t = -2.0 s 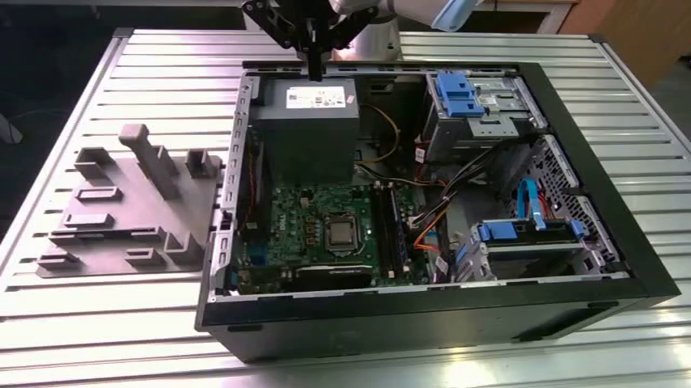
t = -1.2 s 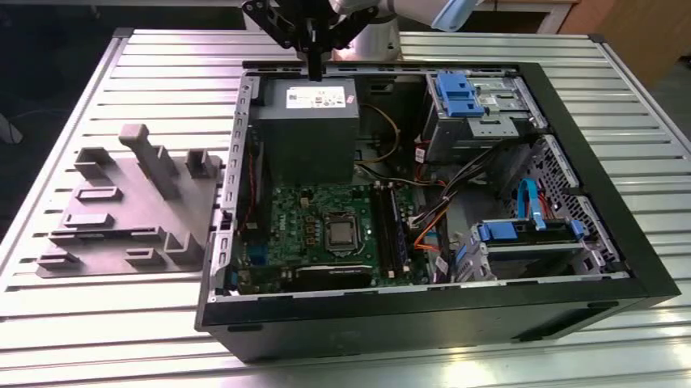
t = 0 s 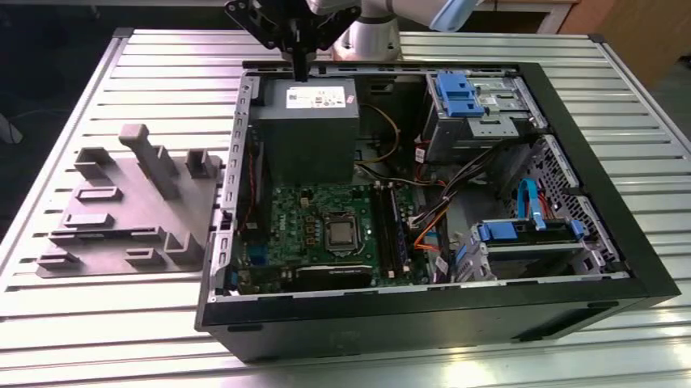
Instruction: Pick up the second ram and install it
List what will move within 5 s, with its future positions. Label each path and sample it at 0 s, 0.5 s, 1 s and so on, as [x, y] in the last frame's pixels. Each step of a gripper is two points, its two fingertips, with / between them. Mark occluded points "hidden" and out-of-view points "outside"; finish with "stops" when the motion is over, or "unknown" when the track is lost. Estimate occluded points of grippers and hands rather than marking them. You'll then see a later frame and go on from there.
gripper: [298, 89]/[298, 89] [290, 90]/[290, 90] [283, 90]/[283, 90] [271, 91]/[271, 91] [259, 92]/[259, 92] [247, 93]/[247, 93] [237, 95]/[237, 95] [228, 98]/[228, 98] [218, 102]/[218, 102] [210, 108]/[210, 108] [204, 114]/[204, 114]

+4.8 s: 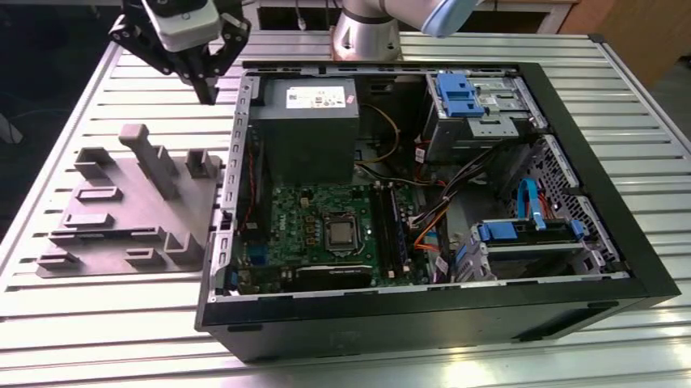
gripper: [207, 111]/[207, 111] [200, 118]/[200, 118] [193, 125]/[193, 125] [185, 132]/[184, 132] [177, 139]/[177, 139] [167, 147]/[167, 147] [155, 155]/[155, 155] [144, 164]/[144, 164] [132, 173]/[132, 173] [120, 182]/[120, 182] [108, 189]/[108, 189]

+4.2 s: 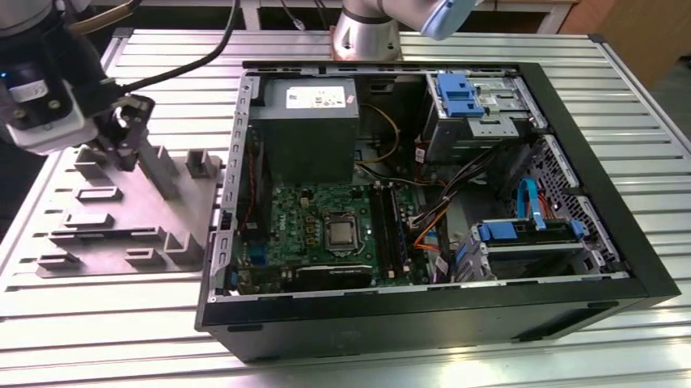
gripper: [128, 176]/[127, 176] [115, 185]/[115, 185] [104, 191]/[104, 191] [96, 197]/[96, 197] [88, 202]/[87, 202] [83, 206]/[83, 206] [81, 211]/[81, 211] [81, 215]/[81, 215] stops

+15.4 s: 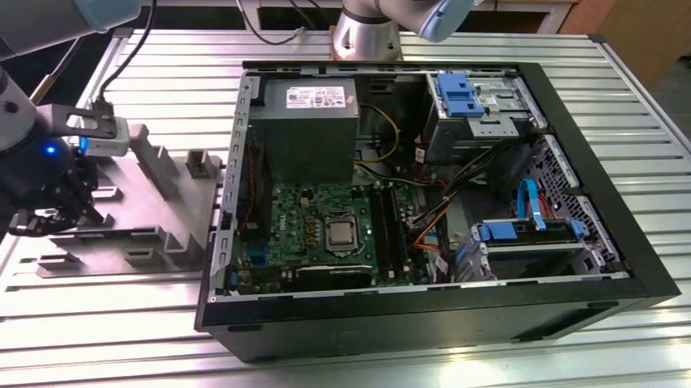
gripper: [89, 236]/[89, 236] [89, 237]/[89, 237] [89, 238]/[89, 238] [89, 239]/[89, 239] [88, 241]/[87, 241] [87, 243]/[87, 243] [87, 243]/[87, 243] [87, 242]/[87, 243] [89, 239]/[86, 248] stops

